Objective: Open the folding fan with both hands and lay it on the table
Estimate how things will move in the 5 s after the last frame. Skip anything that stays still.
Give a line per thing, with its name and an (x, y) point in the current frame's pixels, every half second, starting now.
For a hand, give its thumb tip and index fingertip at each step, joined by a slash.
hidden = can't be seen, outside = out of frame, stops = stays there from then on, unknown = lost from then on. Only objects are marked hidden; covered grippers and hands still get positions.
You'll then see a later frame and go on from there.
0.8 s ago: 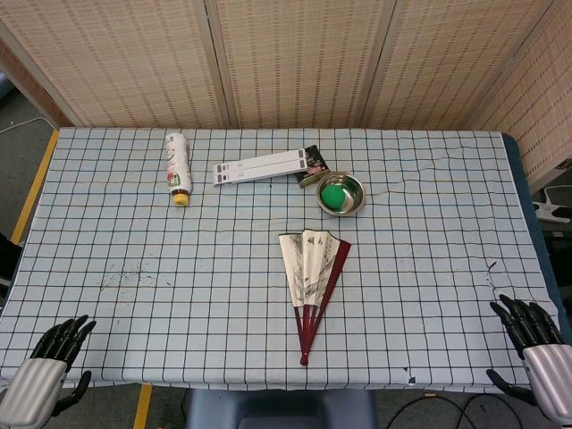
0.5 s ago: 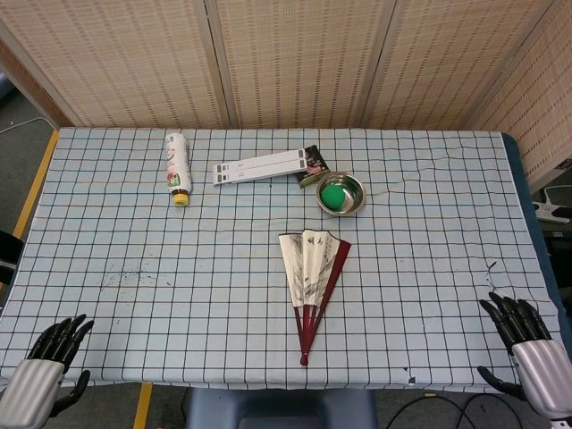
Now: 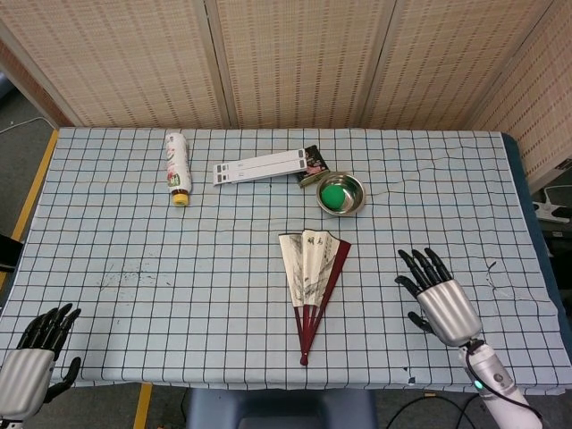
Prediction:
paper folding fan with dark red ribs: (312, 279) (312, 279) (308, 279) (304, 280) (302, 283) (291, 290) (265, 260) (234, 241) (199, 244) (188, 243) (203, 228)
left robot hand: (78, 358)/(80, 310) (74, 352)/(76, 304) (71, 349)/(73, 302) (71, 349)/(72, 301) (82, 343)/(85, 301) (125, 330)/(131, 293) (137, 324)/(140, 292) (159, 315)/(156, 288) (189, 299)/(176, 276) (182, 282)/(168, 265) (162, 276)/(155, 262)
right robot hand: (410, 315)/(397, 280) (366, 302)/(353, 273) (336, 295)/(322, 271) (323, 290)/(311, 272) (312, 282)/(304, 269) (301, 264)/(292, 248) (277, 227)/(270, 212) (249, 205)/(243, 189) (217, 206)/(212, 191) (210, 207)/(204, 192) (234, 199)/(227, 182)

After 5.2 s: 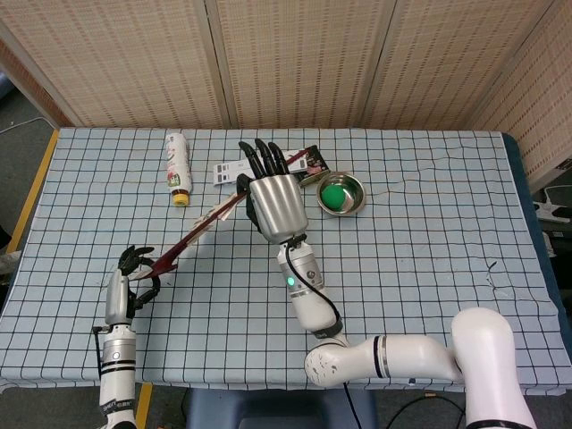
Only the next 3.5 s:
paper folding fan with dark red ribs: (213, 219) (228, 196) (209, 258) (202, 277) (198, 284) (195, 286) (196, 283) (198, 266)
left robot hand: (155, 275)/(153, 262) (147, 279)/(150, 261) (142, 290)/(142, 256) (137, 316)/(139, 263) (129, 328)/(140, 280) (126, 325)/(140, 280) (122, 320)/(134, 274) (86, 321)/(81, 274)
right robot hand: (248, 195)/(241, 177) (277, 197)/(270, 179) (307, 235)/(298, 218) (334, 266)/(324, 241) (369, 301)/(359, 249) (395, 310)/(386, 256) (411, 314)/(404, 259) (453, 330)/(452, 274)

